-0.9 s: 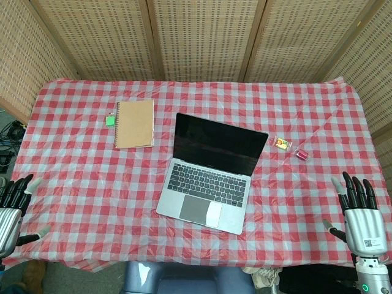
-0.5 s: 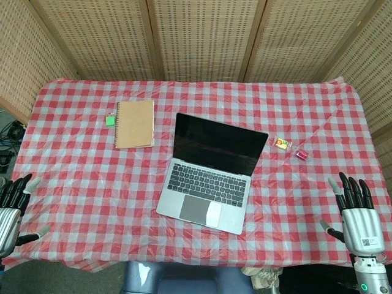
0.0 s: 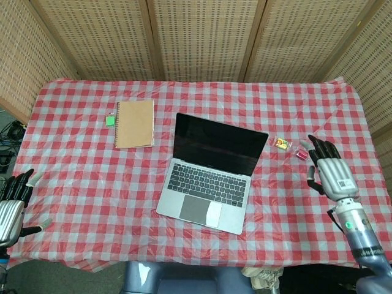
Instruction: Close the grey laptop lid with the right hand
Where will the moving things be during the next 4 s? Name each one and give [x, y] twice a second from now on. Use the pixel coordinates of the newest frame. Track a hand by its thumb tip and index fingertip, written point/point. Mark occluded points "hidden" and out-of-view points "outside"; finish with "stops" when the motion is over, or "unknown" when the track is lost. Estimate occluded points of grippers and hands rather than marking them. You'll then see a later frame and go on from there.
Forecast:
grey laptop: [211, 173] [211, 173] [211, 173] [210, 175] [207, 183] [201, 198] stops
right robot hand: [312, 167]/[301, 142] [274, 127]/[261, 116] [258, 125]/[247, 122] [254, 129]/[243, 131] [249, 144]/[238, 146] [238, 169]/[228, 175] [234, 192]/[226, 197] [232, 209]/[224, 211] [233, 210]/[222, 206]

